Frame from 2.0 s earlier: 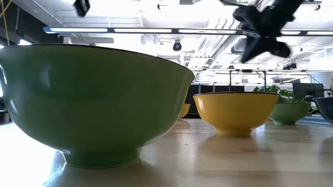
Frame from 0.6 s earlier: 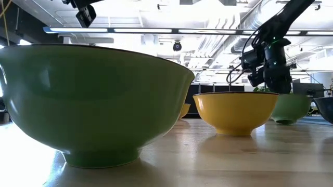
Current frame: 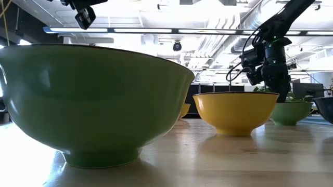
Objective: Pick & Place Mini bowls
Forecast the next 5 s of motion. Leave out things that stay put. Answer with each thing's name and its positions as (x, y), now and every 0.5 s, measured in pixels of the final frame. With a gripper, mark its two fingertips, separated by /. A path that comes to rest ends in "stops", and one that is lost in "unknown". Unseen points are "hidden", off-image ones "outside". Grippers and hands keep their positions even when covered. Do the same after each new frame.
green mini bowl: (290, 113) (291, 113) (291, 113) (274, 105) (242, 77) (214, 53) (201, 55) (197, 57) (192, 53) (190, 50) (196, 58)
robot's left gripper: outside outside outside outside outside (108, 7)/(108, 7) (115, 21)/(115, 21) (141, 16)/(142, 16) (152, 17)/(153, 15) (170, 3)/(171, 2) (176, 22)/(172, 23)
robot's right gripper: (281, 106)/(282, 108) (281, 105)/(282, 106) (288, 109)/(290, 112) (281, 107)/(281, 108) (251, 72)/(251, 73) (225, 56)/(225, 57) (215, 60)/(215, 60) (207, 59)/(207, 59) (203, 56)/(203, 56) (202, 56)/(202, 56) (210, 65)/(210, 65)

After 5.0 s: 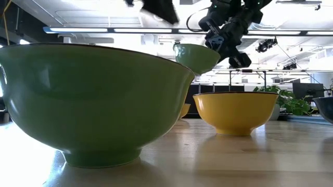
green mini bowl: (196, 58) (190, 54) (190, 50) (188, 41) (180, 39) (153, 22) (116, 24) (100, 35) (92, 44) (96, 50) (95, 53)
robot's left gripper: (176, 22)/(172, 23) (180, 31)/(175, 33) (175, 33)/(169, 36) (173, 34)/(168, 37) (165, 39)/(165, 40) (147, 19)/(147, 19) (120, 18)/(120, 18) (100, 32)/(100, 32) (100, 42)/(100, 42) (102, 47)/(102, 47) (100, 48)/(101, 48)
robot's right gripper: (210, 65)/(210, 65) (204, 59)/(204, 59) (203, 55)/(204, 56) (200, 49)/(200, 49) (194, 32)/(197, 39) (206, 17)/(207, 20) (206, 19)/(206, 19) (206, 21)/(206, 21) (204, 20)/(204, 20) stops

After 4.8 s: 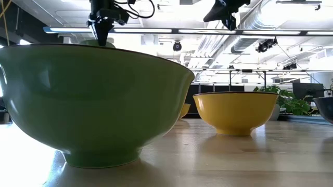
robot's left gripper: (103, 48)/(103, 48) (97, 47)/(100, 47) (109, 33)/(113, 31) (131, 17)/(131, 17) (138, 20)/(139, 20) (115, 36)/(115, 36) (112, 43)/(112, 43) (114, 29)/(114, 29) (115, 17)/(115, 16) (104, 8)/(104, 8) (98, 11)/(98, 11)
robot's right gripper: (204, 20)/(204, 20) (204, 20)/(204, 20) (204, 21)/(204, 21) (201, 26)/(201, 26) (199, 25)/(199, 25) (198, 24)/(198, 24) (197, 21)/(197, 21) (195, 26)/(195, 26) (185, 53)/(187, 56) (182, 79)/(175, 78) (179, 111)/(172, 107)

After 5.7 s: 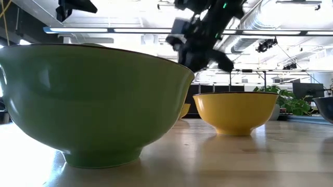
dark blue mini bowl: hidden hidden (159, 35) (157, 34) (155, 32) (153, 30) (153, 30) (152, 29) (149, 33) (141, 36) (131, 35)
robot's left gripper: (98, 12)/(98, 12) (117, 21)/(120, 16) (131, 29)/(139, 19) (135, 29)/(140, 23) (135, 28)/(139, 24) (134, 27)/(136, 23) (132, 25)/(134, 21) (132, 26)/(135, 22) (131, 28)/(131, 28) (125, 32)/(125, 32) (117, 27)/(117, 27)
robot's right gripper: (177, 81)/(176, 81) (181, 47)/(181, 47) (179, 43)/(178, 43) (172, 37)/(172, 36) (172, 36)/(171, 36) (171, 34)/(171, 34) (170, 34)/(170, 33) (171, 34)/(170, 34) (171, 33)/(167, 31) (177, 21)/(171, 16) (184, 4)/(183, 4)

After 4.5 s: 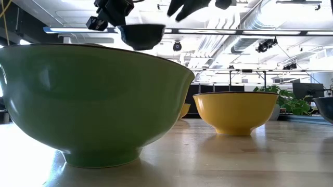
dark blue mini bowl: (141, 36) (131, 35) (124, 52) hidden hidden hidden hidden hidden hidden hidden hidden
robot's left gripper: (125, 32)/(125, 32) (117, 27)/(117, 27) (112, 47)/(112, 47) (111, 55)/(112, 54) (110, 46)/(113, 44) (121, 18)/(121, 17) (125, 11)/(125, 11) (120, 11)/(120, 11) stops
robot's right gripper: (177, 21)/(171, 16) (184, 4)/(183, 4) (182, 2)/(181, 2) (182, 7)/(182, 7) (182, 9)/(182, 9) (179, 18)/(179, 18) (191, 34)/(191, 34) outside/(326, 11) outside outside outside

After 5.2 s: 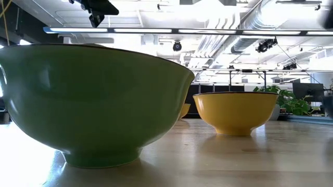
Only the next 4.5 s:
robot's left gripper: (118, 12)/(118, 12) (118, 13)/(118, 13) (112, 15)/(112, 15) (110, 14)/(110, 14) (106, 20)/(106, 20) (102, 15)/(102, 15) (105, 32)/(105, 32) (118, 44)/(118, 44) (135, 70)/(134, 70) (138, 90)/(135, 92)
robot's right gripper: outside (196, 29)/(197, 29) (174, 91)/(175, 92) (161, 104)/(162, 105) (152, 109)/(154, 110) (156, 63)/(162, 67) (165, 48)/(165, 48) (201, 47)/(201, 47) (227, 42)/(227, 42) (232, 43)/(232, 43)

